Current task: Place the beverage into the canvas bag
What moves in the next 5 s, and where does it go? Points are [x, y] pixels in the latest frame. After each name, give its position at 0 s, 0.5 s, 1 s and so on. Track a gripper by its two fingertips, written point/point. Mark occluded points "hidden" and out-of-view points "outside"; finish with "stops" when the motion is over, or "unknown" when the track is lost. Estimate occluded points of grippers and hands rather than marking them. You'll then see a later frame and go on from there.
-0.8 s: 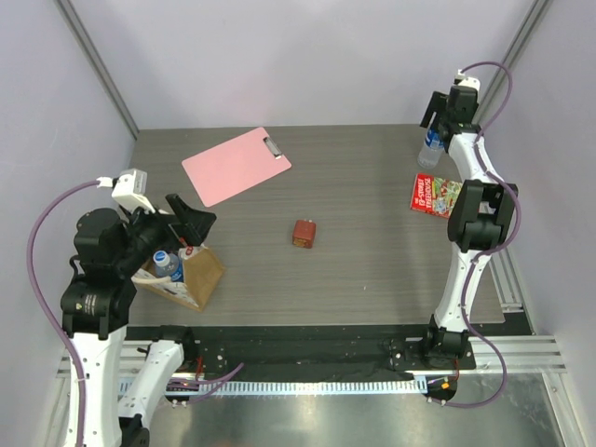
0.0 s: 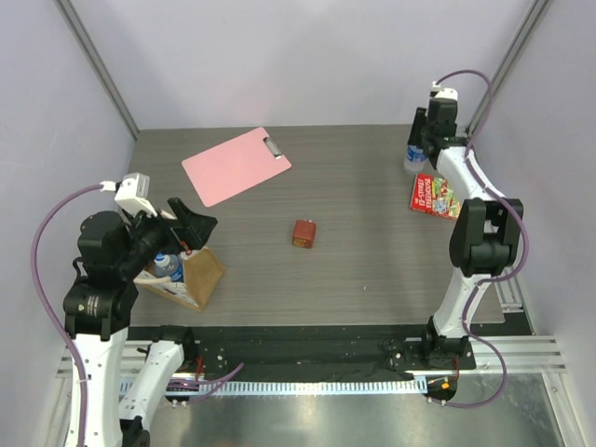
water bottle with blue label: [416, 154] [383, 179] [360, 214] [348, 236] [340, 254] [340, 255] [340, 255] [339, 255] [335, 256] hidden hidden
robot's left gripper: [185, 221]/[216, 217] [186, 222]/[216, 216] [187, 221]/[218, 214] [195, 219]/[225, 214] [230, 224]/[260, 226] [294, 237]/[325, 254] [332, 240]/[360, 261] [335, 244]/[355, 260] [327, 245]/[341, 256] [263, 202]/[282, 209] [141, 193]/[164, 189]
robot's right gripper: [413, 136]/[428, 138] [384, 154]/[396, 154] [360, 186]/[371, 184] [338, 223]/[350, 219] [332, 232]/[353, 224] [374, 183]/[402, 187] [397, 191]/[426, 198] [395, 192]/[424, 199] [391, 192]/[420, 198] [388, 195]/[416, 200] [384, 194]/[412, 199]

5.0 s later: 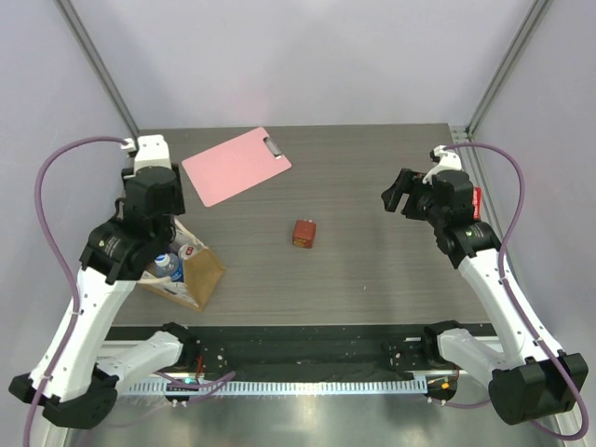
robot's left gripper: [147, 192]/[169, 189] [122, 214]/[143, 208] [129, 221]/[149, 215] [123, 226]/[143, 219] [121, 229]/[141, 221] [118, 230]/[138, 222] [113, 237]/[133, 229] [119, 240]/[139, 232] [118, 239]/[140, 230] [123, 245]/[143, 238] [126, 255]/[144, 245]
robot's right gripper: [384, 194]/[412, 199] [383, 195]/[410, 199] [381, 196]/[408, 200] [380, 196]/[408, 200] [380, 197]/[406, 201] [379, 197]/[405, 201] [377, 198]/[403, 201] stops

